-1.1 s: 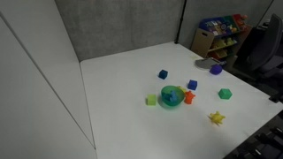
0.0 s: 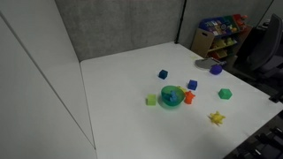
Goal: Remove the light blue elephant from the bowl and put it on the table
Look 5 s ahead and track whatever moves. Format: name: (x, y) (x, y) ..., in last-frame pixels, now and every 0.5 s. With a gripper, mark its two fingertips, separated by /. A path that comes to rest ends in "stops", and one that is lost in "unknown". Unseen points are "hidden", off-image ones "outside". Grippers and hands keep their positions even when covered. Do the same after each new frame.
gripper: outside (253, 45)/(238, 51) (216, 55)/(202, 61) (199, 62)/(185, 68) (189, 72)/(177, 78) (186, 75)/(174, 81) (184, 84)/(173, 89) (180, 89)/(170, 94) (179, 91)/(170, 97) (180, 95)/(171, 101) (177, 97)/(172, 100)

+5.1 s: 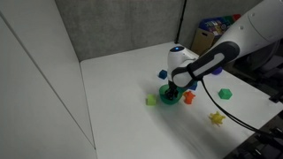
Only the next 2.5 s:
light blue toy elephant: (171, 96) (170, 91) (173, 82) (182, 85) (180, 88) (178, 89)
gripper: (176, 97)/(172, 100) (173, 93)/(170, 95) (175, 85)/(172, 87) (191, 78)/(186, 80) (203, 75)/(192, 79) (212, 73)/(200, 79)

